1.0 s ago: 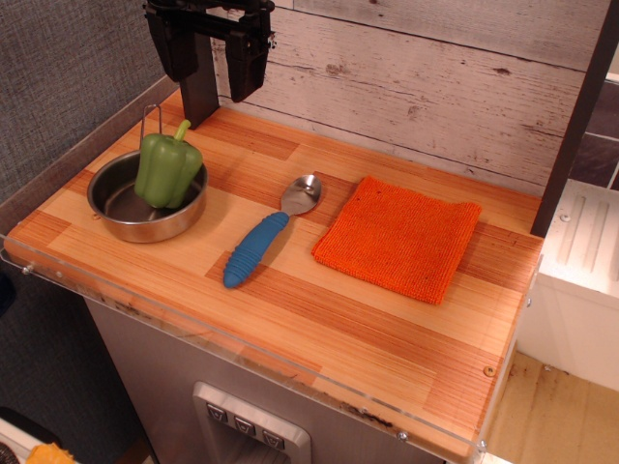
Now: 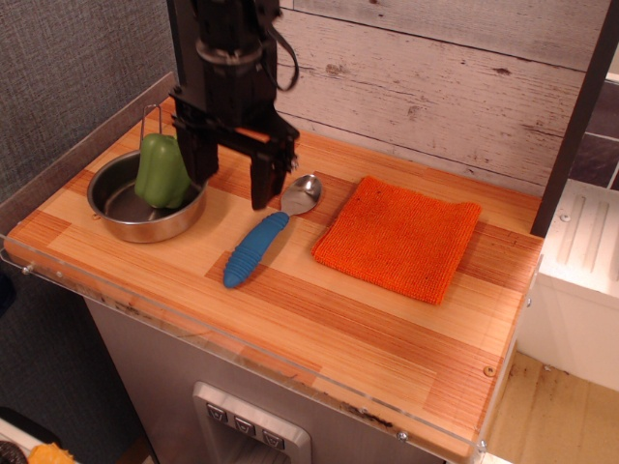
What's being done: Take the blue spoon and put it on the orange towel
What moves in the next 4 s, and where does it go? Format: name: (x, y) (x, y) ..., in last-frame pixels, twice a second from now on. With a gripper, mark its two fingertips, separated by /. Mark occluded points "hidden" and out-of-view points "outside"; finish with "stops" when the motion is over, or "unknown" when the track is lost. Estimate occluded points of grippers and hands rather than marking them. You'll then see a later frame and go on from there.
blue-handled spoon: (270, 230) (270, 230) (270, 230) (277, 229) (312, 226) (347, 223) (382, 220) (386, 229) (389, 235)
black robot gripper: (199, 184)/(260, 208) (217, 220)/(276, 247) (230, 239)/(287, 266) (247, 243)/(276, 259) (283, 241)/(314, 257) (320, 240)/(352, 254) (356, 238)/(390, 252) (354, 212)/(409, 234) (318, 155)/(386, 182)

